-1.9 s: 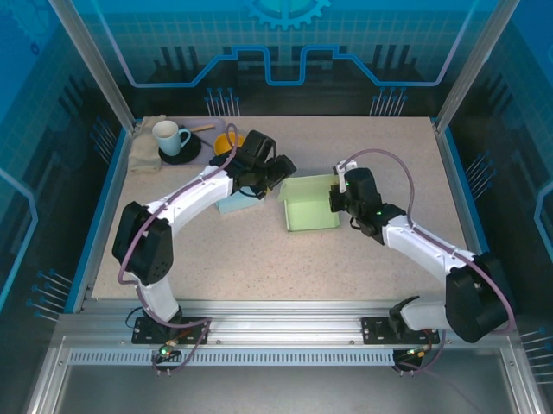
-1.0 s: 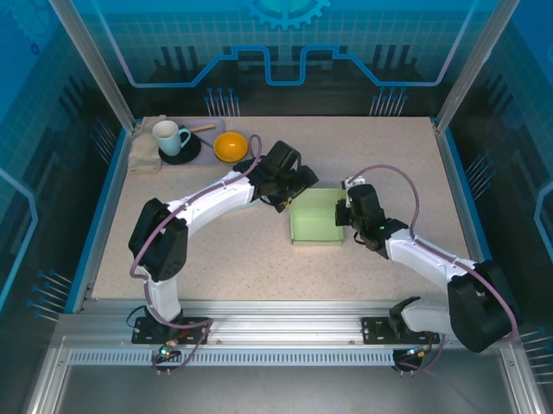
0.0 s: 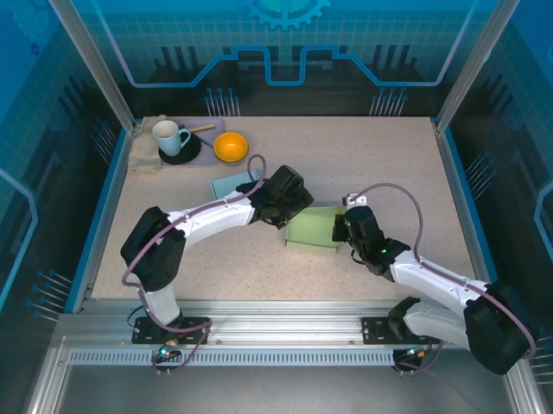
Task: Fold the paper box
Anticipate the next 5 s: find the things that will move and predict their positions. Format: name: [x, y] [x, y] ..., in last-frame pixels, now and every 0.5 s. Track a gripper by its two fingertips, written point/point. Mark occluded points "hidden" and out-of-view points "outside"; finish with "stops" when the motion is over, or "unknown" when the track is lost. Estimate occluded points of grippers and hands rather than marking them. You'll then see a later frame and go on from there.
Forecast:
green paper box: [313, 227] [311, 232] [307, 234] [308, 223] [308, 220] [308, 220] [310, 227] [312, 234] [310, 241] [310, 245] [306, 235]
robot's left gripper: [288, 218]/[307, 203] [285, 221]/[303, 207] [280, 221]/[298, 207] [273, 208]/[294, 195] [278, 210]/[298, 195] [284, 213]/[303, 198] [286, 224]/[306, 212] [286, 227]/[307, 217] [278, 238]/[300, 230] [276, 240]/[298, 232] [271, 241]/[292, 231]
robot's right gripper: [340, 216]/[340, 216] [338, 219]/[339, 219] [334, 219]/[334, 219] [329, 204]/[329, 204] [329, 203]/[330, 203] [332, 208]/[332, 208] [330, 221]/[337, 221] [340, 233]/[355, 231] [342, 234]/[358, 232] [328, 242]/[345, 241] [325, 243]/[343, 243]

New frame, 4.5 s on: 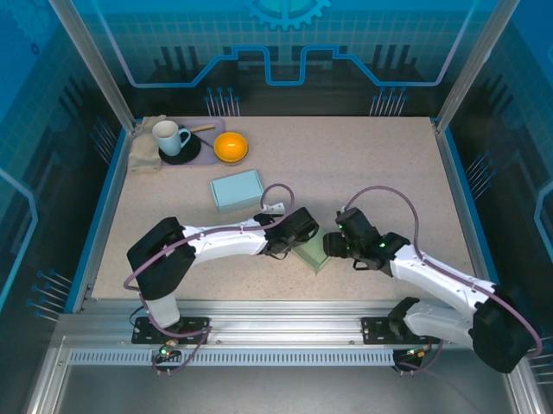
green paper box: [310, 245] [306, 235] [301, 226] [297, 218] stops
robot's left gripper: [276, 240]/[298, 232] [271, 241]/[293, 231] [262, 228]/[287, 220] [264, 220]/[288, 208] [270, 225]/[292, 214] stops
robot's right gripper: [328, 241]/[345, 240] [325, 243]/[344, 243] [323, 211]/[341, 211] [321, 212]/[338, 211] [320, 212]/[337, 211] [320, 212]/[337, 211] [319, 213]/[336, 212] [323, 209]/[339, 209] [316, 234]/[330, 235] [310, 236]/[323, 238] [312, 238]/[324, 240]

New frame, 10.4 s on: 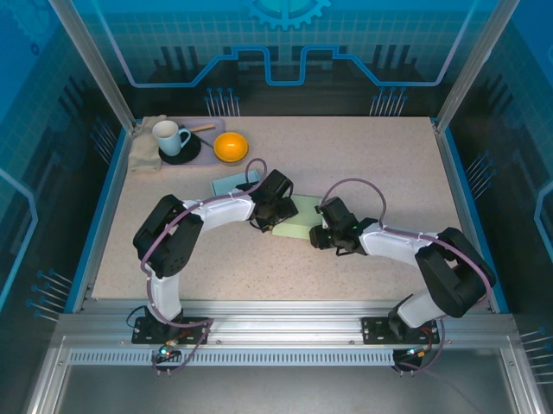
robot's left gripper: [272, 225]/[290, 215] [272, 222]/[289, 213] [270, 220]/[287, 210] [285, 237]/[306, 231] [280, 213]/[302, 207] [280, 193]/[302, 192] [288, 200]/[307, 200] [293, 202]/[311, 199] [278, 204]/[299, 200] [286, 225]/[307, 221] [277, 214]/[299, 209]
robot's right gripper: [315, 236]/[323, 235] [315, 231]/[322, 228] [311, 222]/[320, 218] [323, 209]/[332, 208] [336, 208]/[336, 208] [328, 212]/[328, 212] [322, 209]/[322, 209] [324, 205]/[324, 205] [334, 219]/[334, 219] [317, 240]/[317, 240] [311, 236]/[318, 238]

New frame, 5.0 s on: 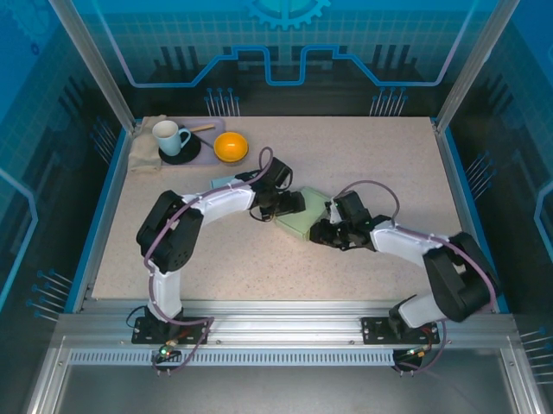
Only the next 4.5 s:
green paper box: [304, 213] [303, 214] [309, 204] [313, 192] [314, 187] stops
robot's left gripper: [278, 214]/[299, 209] [274, 226]/[296, 219] [287, 227]/[306, 220] [292, 190]/[309, 184] [282, 182]/[303, 177] [222, 165]/[249, 159] [154, 205]/[183, 193] [162, 200]/[191, 191] [174, 196]/[203, 192] [174, 195]/[203, 191]
robot's right gripper: [311, 237]/[317, 238] [325, 198]/[338, 196] [317, 196]/[329, 194] [329, 191]/[341, 192] [330, 188]/[343, 190] [362, 176]/[394, 178] [382, 194]/[412, 201] [372, 199]/[402, 201] [361, 190]/[390, 187] [358, 193]/[387, 189]

